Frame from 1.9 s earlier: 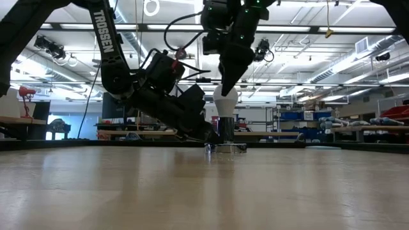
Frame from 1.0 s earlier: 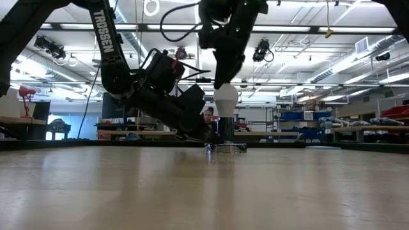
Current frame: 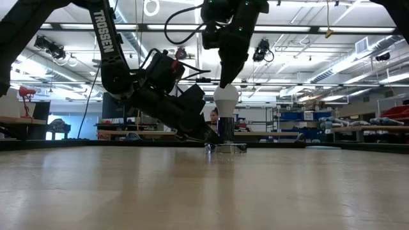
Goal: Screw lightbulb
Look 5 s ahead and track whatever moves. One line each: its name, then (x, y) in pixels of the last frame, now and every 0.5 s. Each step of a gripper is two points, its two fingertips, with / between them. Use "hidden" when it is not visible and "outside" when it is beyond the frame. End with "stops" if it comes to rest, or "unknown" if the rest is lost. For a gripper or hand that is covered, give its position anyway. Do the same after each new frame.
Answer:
robot's right gripper: (222, 87)/(223, 90) (222, 87)/(223, 90) (229, 88)/(224, 91) (225, 87)/(223, 91) (220, 81)/(225, 85) (226, 85)/(220, 87) (221, 90)/(224, 93) (216, 80)/(219, 83) (223, 78)/(216, 81) (223, 89)/(220, 92) (217, 86)/(223, 90)

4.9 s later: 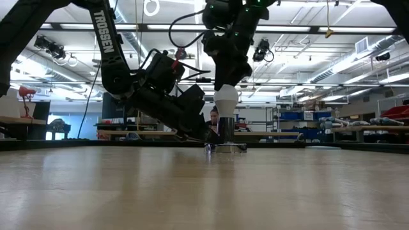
robot's right gripper: (218, 91)/(225, 95) (222, 78)/(217, 80) (223, 93)/(222, 94) (218, 92)/(227, 96) (213, 73)/(217, 75) (223, 79)/(223, 79) (231, 81)/(231, 82) (230, 92)/(226, 95) (224, 93)/(233, 98) (224, 78)/(220, 82) (226, 94)/(225, 96)

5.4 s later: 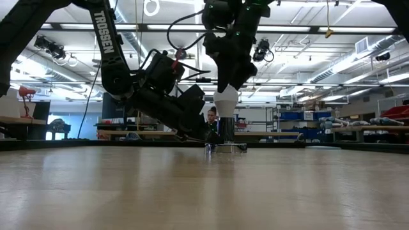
robot's left gripper: (219, 147)/(219, 147) (219, 147)/(219, 147) (219, 147)/(219, 147) (219, 147)/(220, 147) (220, 145)/(221, 145) (221, 142)/(221, 142) (222, 141)/(222, 141) (226, 136)/(226, 136) (218, 120)/(218, 119) (217, 118)/(217, 118) (220, 113)/(220, 113)
robot's right gripper: (221, 93)/(230, 97) (224, 84)/(221, 86) (222, 92)/(226, 96) (216, 78)/(223, 83) (222, 73)/(224, 74) (220, 68)/(220, 68) (223, 63)/(223, 63) (245, 67)/(245, 67) (253, 79)/(253, 79) (268, 106)/(268, 106) (265, 103)/(265, 103)

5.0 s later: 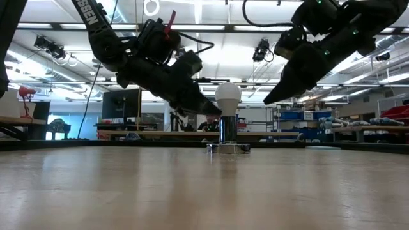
robot's left gripper: (220, 113)/(220, 113) (214, 112)/(214, 112) (217, 106)/(217, 105) (214, 114)/(214, 114) (216, 110)/(216, 110) (215, 114)/(215, 114) (219, 120)/(219, 120) (220, 123)/(220, 123) (220, 136)/(220, 136) (209, 142)/(209, 142) (206, 142)/(207, 142)
robot's right gripper: (265, 103)/(265, 103) (255, 107)/(255, 107) (248, 115)/(248, 115) (245, 102)/(245, 103) (244, 100)/(244, 101) (244, 100)/(244, 101) (244, 100)/(244, 101) (244, 100)/(244, 101) (244, 100)/(244, 101) (244, 100)/(244, 101) (230, 73)/(231, 77)

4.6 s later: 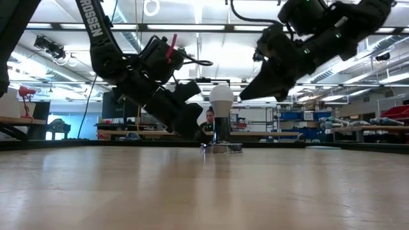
robot's right gripper: (242, 98)/(242, 99) (228, 64)/(229, 68) (222, 47)/(226, 53) (219, 46)/(227, 55) (217, 49)/(225, 58) (215, 63)/(222, 68) (217, 61)/(224, 66) (214, 63)/(222, 68) (217, 67)/(225, 71) (218, 70)/(226, 73) (216, 75)/(225, 80)

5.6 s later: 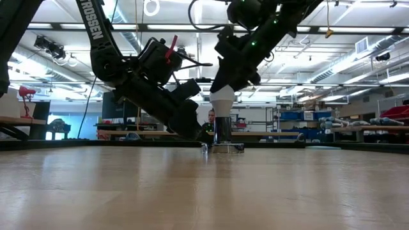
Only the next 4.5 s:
robot's right gripper: (213, 93)/(222, 97) (217, 91)/(216, 92) (215, 81)/(226, 86) (213, 84)/(225, 90) (214, 94)/(218, 96) (215, 89)/(215, 90) (214, 81)/(226, 87) (213, 87)/(226, 92) (220, 97)/(218, 96) (212, 83)/(218, 83)

